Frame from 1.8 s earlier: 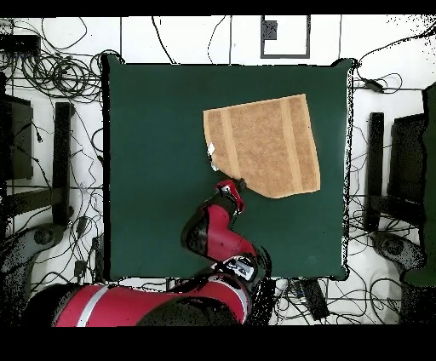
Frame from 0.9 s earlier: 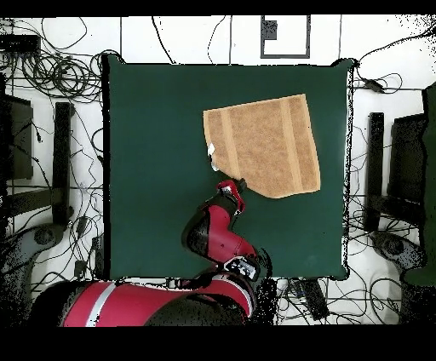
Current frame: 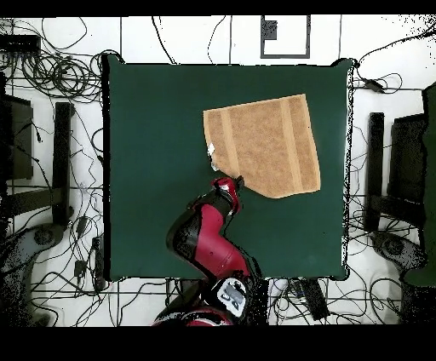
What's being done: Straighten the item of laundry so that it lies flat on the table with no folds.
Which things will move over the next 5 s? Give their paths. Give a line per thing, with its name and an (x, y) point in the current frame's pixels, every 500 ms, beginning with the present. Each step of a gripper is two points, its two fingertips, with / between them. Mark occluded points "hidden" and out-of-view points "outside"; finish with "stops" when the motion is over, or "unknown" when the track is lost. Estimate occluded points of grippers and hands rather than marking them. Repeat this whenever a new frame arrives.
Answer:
gripper: (245, 178)/(245, 178) (245, 173)/(246, 182) (246, 179)/(246, 179) (246, 179)/(246, 179) (244, 181)/(244, 181) (242, 176)/(243, 188) (239, 176)/(240, 187) (238, 175)/(238, 186) (238, 177)/(236, 187) (239, 182)/(236, 192) (242, 186)/(240, 196)

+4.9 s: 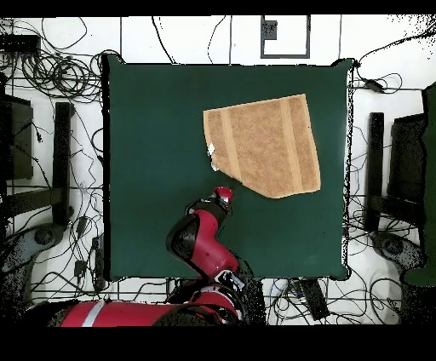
gripper: (240, 185)/(238, 195) (247, 186)/(244, 196) (248, 186)/(245, 196) (248, 187)/(245, 196) (249, 187)/(246, 196) (249, 186)/(246, 196) (249, 186)/(247, 196) (250, 185)/(247, 195) (252, 184)/(249, 193) (257, 180)/(253, 189) (257, 179)/(253, 188)

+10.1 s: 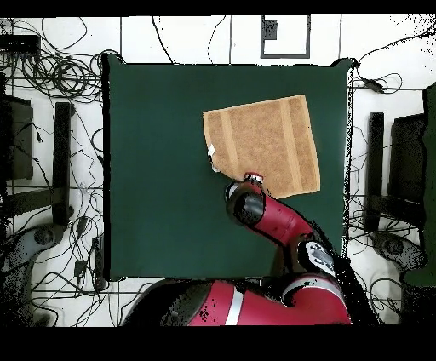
gripper: (255, 184)/(255, 184) (256, 183)/(255, 183) (256, 183)/(255, 183) (255, 182)/(255, 183) (255, 182)/(255, 182) (255, 182)/(255, 182) (255, 182)/(255, 182) (254, 181)/(254, 181) (253, 180)/(253, 180) (251, 177)/(251, 178) (247, 176)/(247, 176)

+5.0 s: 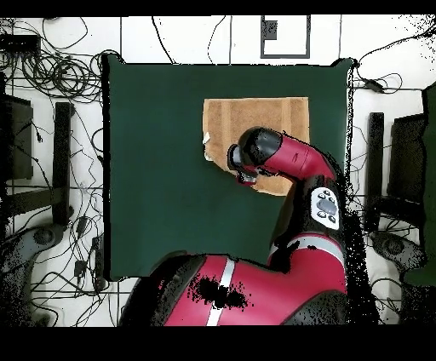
tan striped towel: (260, 142) (259, 143) (257, 144) (254, 147) stops
gripper: (247, 176)/(247, 176) (245, 177)/(245, 177) (243, 178)/(243, 178) (238, 180)/(238, 180) (237, 181)/(237, 181) (236, 180)/(236, 180) (237, 178)/(237, 178) (238, 176)/(238, 176) (238, 174)/(238, 174) (241, 172)/(241, 172) (249, 172)/(249, 172)

